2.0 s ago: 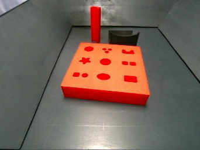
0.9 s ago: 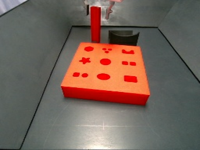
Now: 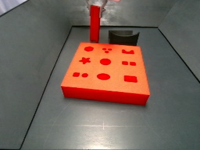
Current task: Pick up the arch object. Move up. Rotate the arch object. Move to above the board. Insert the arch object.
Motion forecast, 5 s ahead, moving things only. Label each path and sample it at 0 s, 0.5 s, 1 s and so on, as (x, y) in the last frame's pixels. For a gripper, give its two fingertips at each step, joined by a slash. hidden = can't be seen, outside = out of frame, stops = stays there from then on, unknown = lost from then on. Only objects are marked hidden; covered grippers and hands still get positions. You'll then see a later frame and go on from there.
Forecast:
red arch peg: (95, 24) (95, 25) (95, 17) (92, 11) (89, 6) (87, 3) stops
gripper: (100, 17)/(93, 16) (100, 18)/(92, 17) (101, 8)/(92, 7) outside outside outside outside outside outside outside outside

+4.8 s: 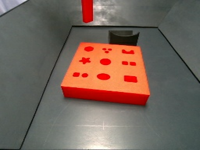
red arch peg: (87, 3) (87, 3) (87, 3) (87, 8) (88, 20) (88, 28) stops
gripper: outside outside outside outside (84, 13)/(93, 13) (85, 20)/(94, 21) (85, 20)/(94, 21) (80, 18)/(100, 19) (78, 2)/(99, 2) (77, 2)/outside (78, 2)/outside

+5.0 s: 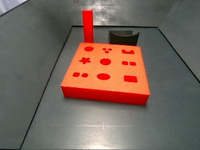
red arch peg: (88, 28) (88, 28) (88, 28) (88, 28) (88, 28) (88, 28) (88, 28) (88, 28) (88, 28) (88, 28) (88, 22)
gripper: (78, 2)/outside (81, 3)/outside (84, 4)/outside (88, 4)/outside (92, 3)/outside (95, 3)/outside (98, 2)/outside (99, 1)/(77, 1) (98, 7)/(77, 6) (98, 19)/(78, 19) (94, 16)/(85, 16)

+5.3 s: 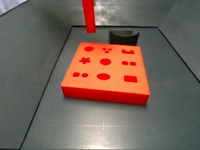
red arch peg: (89, 13) (89, 0) (88, 0) (87, 0) (90, 0) (98, 0) (108, 0) (117, 12) (125, 23) (130, 30) (133, 35)
gripper: (94, 6)/(85, 6) outside outside outside outside outside outside (128, 4)/(115, 3) (134, 16)/(122, 16) (137, 22)/(125, 22) (140, 27)/(128, 26)

